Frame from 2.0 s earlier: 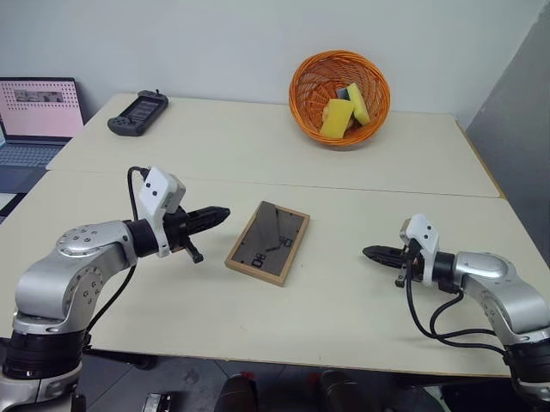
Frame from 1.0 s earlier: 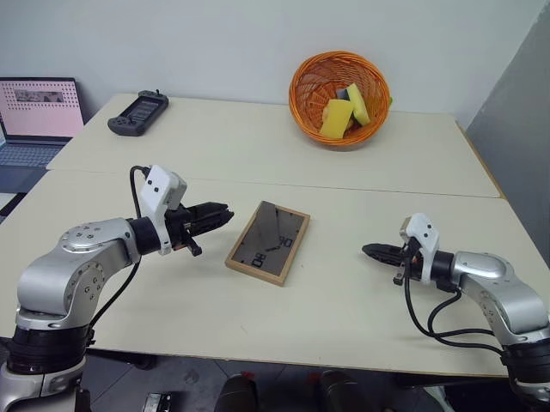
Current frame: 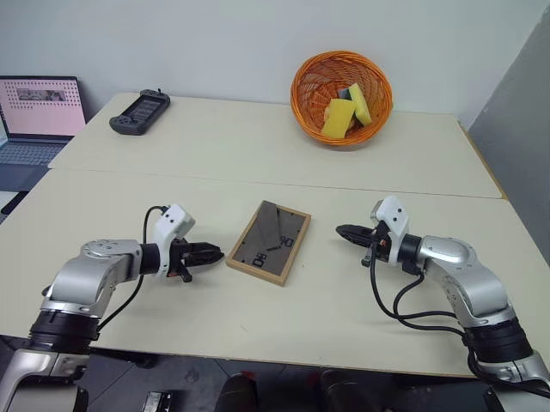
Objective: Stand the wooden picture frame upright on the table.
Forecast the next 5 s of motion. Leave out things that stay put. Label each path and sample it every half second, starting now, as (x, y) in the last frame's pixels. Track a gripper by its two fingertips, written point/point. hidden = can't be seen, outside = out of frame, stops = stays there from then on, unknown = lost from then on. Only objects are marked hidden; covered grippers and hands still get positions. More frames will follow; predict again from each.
wooden picture frame: (268, 243) (268, 243) (273, 242) (278, 240) (283, 238) (293, 236) (306, 233) (308, 233) (312, 233) (317, 233) (318, 232)
left gripper: (223, 255)/(220, 249) (229, 251)/(226, 245) (237, 251)/(235, 246) (246, 251)/(244, 246) (252, 251)/(249, 246) (264, 250)/(261, 245) (279, 248)/(276, 243) (276, 243)/(273, 238) (273, 225)/(269, 220) (286, 223)/(281, 217) (290, 226)/(286, 222)
right gripper: (336, 230)/(338, 227) (324, 230)/(326, 227) (315, 230)/(317, 227) (309, 229)/(311, 226) (312, 232)/(313, 230) (322, 237)/(324, 234) (338, 237)/(341, 235) (346, 245)/(349, 242) (347, 246)/(350, 243) (351, 251)/(353, 248) (356, 252)/(359, 249)

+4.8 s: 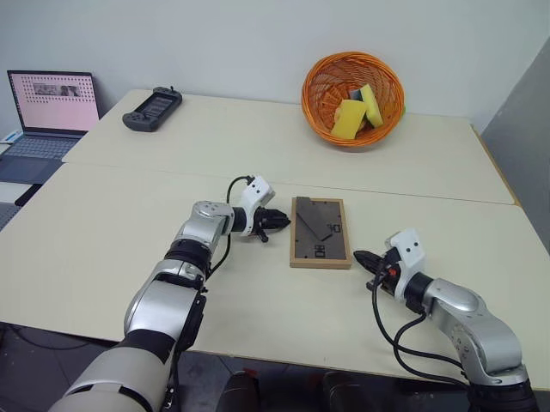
wooden picture frame: (319, 233) (316, 232) (313, 232) (313, 232) (313, 232) (313, 232) (311, 231) (307, 230) (304, 229) stops
left gripper: (290, 221)/(286, 216) (289, 232)/(285, 230) (287, 242)/(284, 244) (290, 245)/(279, 252) (294, 245)/(277, 255) (297, 242)/(279, 254) (297, 241)/(279, 254) (296, 242)/(277, 255) (295, 243)/(275, 256) (288, 241)/(268, 255) (281, 240)/(262, 253)
right gripper: (353, 254)/(356, 251) (361, 248)/(364, 246) (370, 242)/(372, 240) (363, 238)/(366, 235) (350, 235)/(352, 232) (342, 234)/(344, 231) (338, 235)/(341, 232) (336, 237)/(338, 235) (333, 240)/(336, 238) (335, 242)/(338, 240) (337, 244)/(339, 242)

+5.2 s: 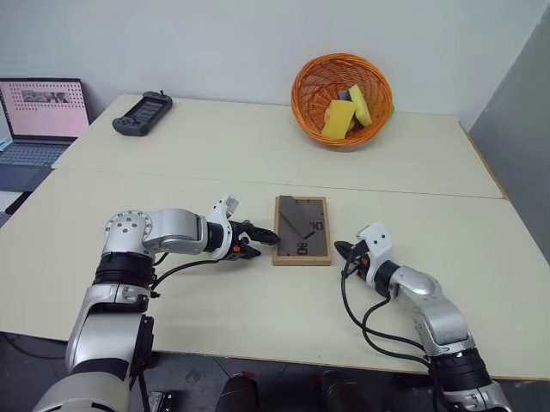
wooden picture frame: (301, 230) (298, 229) (289, 225) (290, 223) (295, 220) (296, 210) (292, 191) (319, 115) (317, 161) (318, 165) (319, 169)
left gripper: (281, 239)/(262, 253) (290, 240)/(273, 253) (293, 242)/(281, 251) (292, 241)/(282, 247) (289, 234)/(284, 242) (289, 225)/(284, 232) (286, 208)/(282, 213) (294, 157)/(288, 154) (287, 194)/(280, 182) (287, 197)/(281, 185) (288, 201)/(282, 188)
right gripper: (333, 244)/(336, 241) (327, 241)/(329, 238) (317, 237)/(320, 235) (317, 242)/(320, 239) (322, 243)/(324, 240) (328, 243)/(330, 240) (339, 242)/(342, 239) (360, 236)/(363, 233) (373, 194)/(376, 191) (351, 183)/(360, 176) (328, 171)/(343, 162)

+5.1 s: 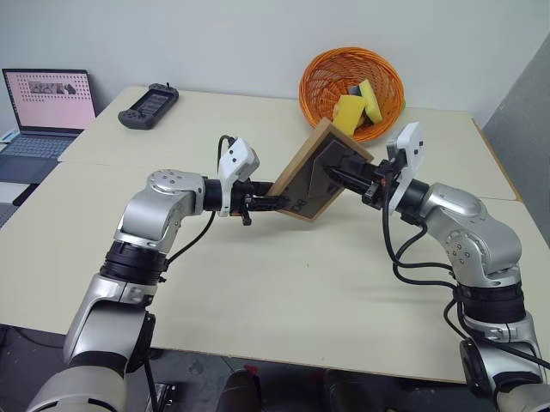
wooden picture frame: (320, 170) (314, 164) (316, 157) (318, 157) (316, 175) (316, 189) (317, 188) (318, 188) (319, 191) (320, 195) (321, 200)
left gripper: (288, 202)/(282, 189) (286, 196)/(279, 183) (287, 189)/(281, 178) (289, 189)/(283, 180) (293, 203)/(287, 200) (297, 215)/(291, 216) (298, 216)/(293, 218) (299, 218)/(294, 219) (299, 221)/(294, 222) (299, 225)/(294, 226) (299, 229)/(294, 229)
right gripper: (324, 169)/(339, 159) (327, 184)/(333, 176) (335, 188)/(345, 177) (343, 192)/(355, 180) (349, 183)/(351, 188) (355, 178)/(349, 197) (349, 175)/(345, 195) (342, 171)/(340, 193) (341, 173)/(340, 191) (341, 175)/(341, 188) (341, 177)/(342, 185)

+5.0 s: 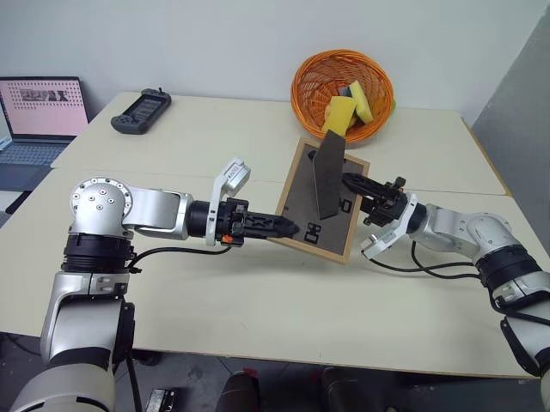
wooden picture frame: (321, 200) (321, 200) (321, 200) (315, 205) (315, 200) (294, 157) (295, 175) (284, 208) (283, 216) stops
left gripper: (299, 229)/(294, 229) (300, 228)/(294, 229) (300, 227)/(294, 229) (302, 228)/(286, 229) (277, 209)/(260, 196) (266, 218)/(242, 191) (255, 232)/(234, 201) (255, 235)/(236, 201) (251, 242)/(234, 209) (250, 239)/(231, 206) (248, 236)/(229, 204)
right gripper: (341, 177)/(342, 185) (341, 176)/(342, 184) (341, 176)/(342, 184) (334, 183)/(336, 190) (336, 179)/(338, 185) (305, 180)/(315, 169) (289, 208)/(300, 201) (282, 237)/(294, 230) (281, 245)/(293, 236) (283, 247)/(296, 234) (285, 248)/(299, 232)

